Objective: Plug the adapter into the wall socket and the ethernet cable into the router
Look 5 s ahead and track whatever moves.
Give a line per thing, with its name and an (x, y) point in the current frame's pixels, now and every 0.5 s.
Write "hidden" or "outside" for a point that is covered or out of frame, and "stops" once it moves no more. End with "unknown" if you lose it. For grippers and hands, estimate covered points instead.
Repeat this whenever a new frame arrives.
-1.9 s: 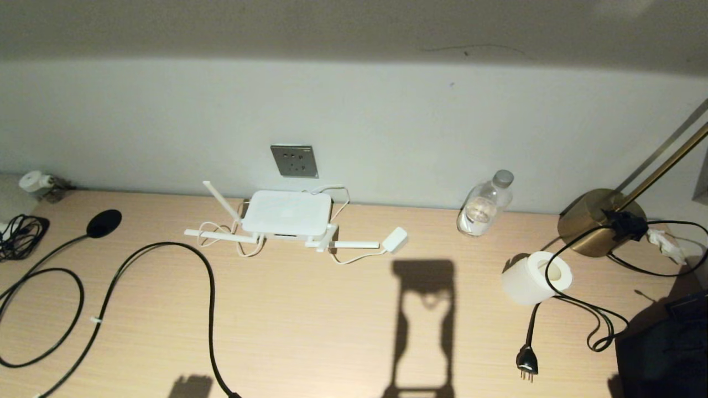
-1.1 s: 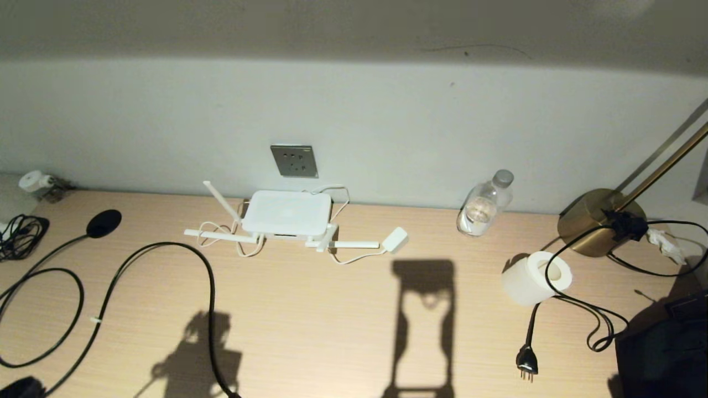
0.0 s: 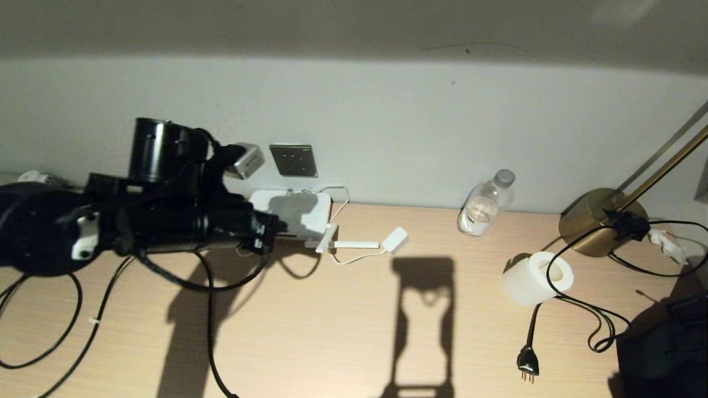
white power adapter: (395, 239) (395, 239) (395, 239) (395, 239) (395, 239) (395, 239) (395, 239) (395, 239) (395, 239) (397, 239) (398, 221)
robot's left gripper: (271, 228) (353, 228) (374, 254) (394, 232) (396, 240) (395, 242) (388, 243) (389, 244) (389, 244) (390, 245) (398, 221)

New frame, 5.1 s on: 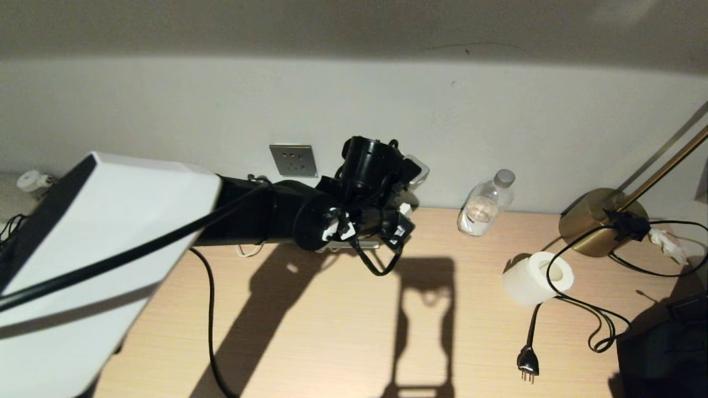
white power adapter: (398, 214) (313, 217) (228, 220) (231, 207) (250, 192) (264, 179) (274, 179) (272, 185) (265, 193) (257, 201) (246, 206)
robot's left gripper: (391, 219) (309, 228) (201, 231) (219, 221) (255, 198) (265, 190) (271, 198) (279, 187) (273, 190) (248, 216) (232, 216)

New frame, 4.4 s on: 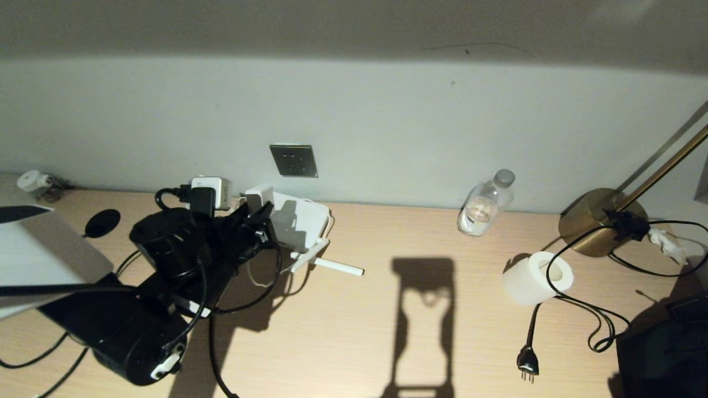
white power adapter: (259, 200) (248, 205) (238, 210) (237, 214) (238, 218) (238, 226) (234, 239) (235, 241) (248, 226) (268, 205) (274, 191)
white router with antennas: (282, 222) (282, 223) (282, 223) (288, 235) (293, 248) (293, 260) (293, 260) (293, 260) (292, 255) (290, 248) (287, 238)
robot's left gripper: (254, 213) (233, 213) (230, 227) (230, 228) (230, 233) (228, 246) (224, 255) (224, 259) (240, 242) (264, 216) (273, 216)

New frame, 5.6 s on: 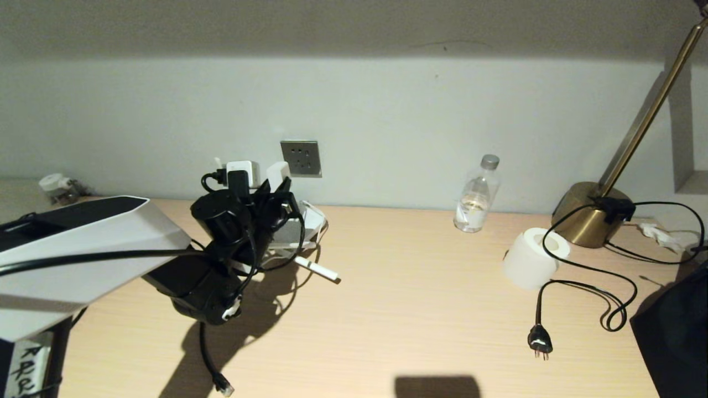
white power adapter: (278, 176) (276, 150) (273, 133) (276, 131) (284, 137) (289, 133) (287, 137) (287, 142) stops
white router with antennas: (283, 224) (278, 210) stops
robot's left gripper: (275, 189) (274, 163) (271, 142) (276, 147) (283, 151) (287, 148) (285, 159) (282, 162) (284, 160) stops

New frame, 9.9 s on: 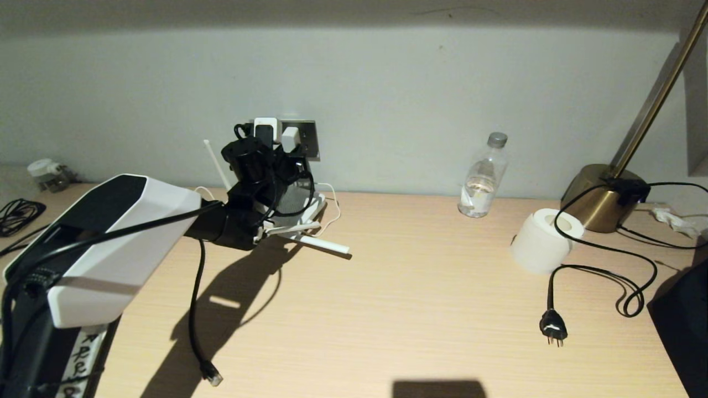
robot's left gripper: (287, 154) (288, 154) (287, 154) (288, 155) (287, 153) (280, 147) (245, 127) (167, 143) (90, 212) (81, 280) outside

